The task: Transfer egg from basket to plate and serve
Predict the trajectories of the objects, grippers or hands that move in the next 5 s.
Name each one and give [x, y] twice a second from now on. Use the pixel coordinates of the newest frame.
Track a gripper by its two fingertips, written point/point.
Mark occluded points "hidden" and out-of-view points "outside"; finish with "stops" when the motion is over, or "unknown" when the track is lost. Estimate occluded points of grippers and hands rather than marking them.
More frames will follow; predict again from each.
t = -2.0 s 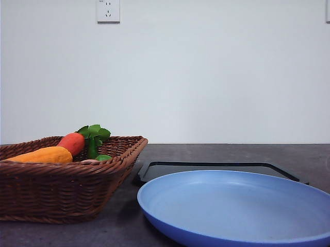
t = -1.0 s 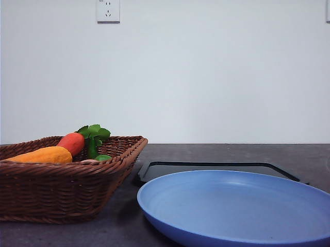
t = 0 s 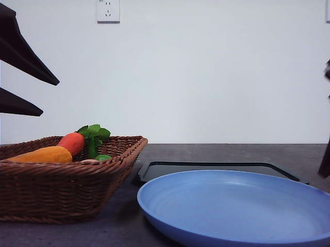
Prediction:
blue plate: [241, 210] [247, 185] [254, 161] [261, 143] [269, 128] [271, 123] [273, 129] [253, 154] [241, 154] [239, 152] [232, 138]
brown egg: [90, 174] [90, 174] [90, 174] [90, 174] [90, 174] [90, 174] [92, 149] [185, 72] [222, 108] [225, 130] [228, 123]
robot's left gripper: [44, 111]/[55, 87] [43, 111]/[56, 87] [49, 128]/[70, 99] [79, 162]/[106, 143] [81, 196]/[105, 183] [86, 193]/[101, 185] [92, 165]/[105, 157] [194, 61]/[206, 47] [232, 124]/[249, 117] [225, 143]/[256, 132] [199, 75]/[226, 55]
robot's right gripper: [319, 179]/outside [297, 207]/[297, 207] [308, 165]/[308, 165] outside outside outside outside outside [312, 149]/[312, 149] [311, 148]/[311, 148] [290, 133]/[290, 133]

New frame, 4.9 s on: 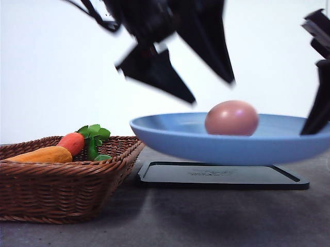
blue plate: [234, 138] [225, 138] [215, 164] [217, 166] stops
brown egg: [232, 120] [215, 133] [194, 158] stops
robot's left gripper: [212, 103]/[241, 87] outside outside outside [77, 28]/[77, 28] [50, 54]/[50, 54] [22, 86]/[22, 86] [21, 88]/[21, 88] outside outside outside
robot's right gripper: [299, 138]/[299, 138] [268, 139]/[268, 139] [254, 169]/[258, 172] [261, 156]/[271, 164] [293, 78]/[293, 78] [314, 32]/[314, 32] [308, 88]/[308, 88] [308, 83]/[308, 83] stops

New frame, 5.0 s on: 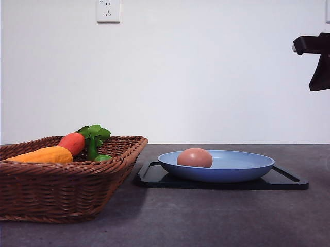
robot's right gripper: [308, 83]/[308, 83] [308, 83]/[308, 83] [308, 83]/[308, 83] outside outside outside stops

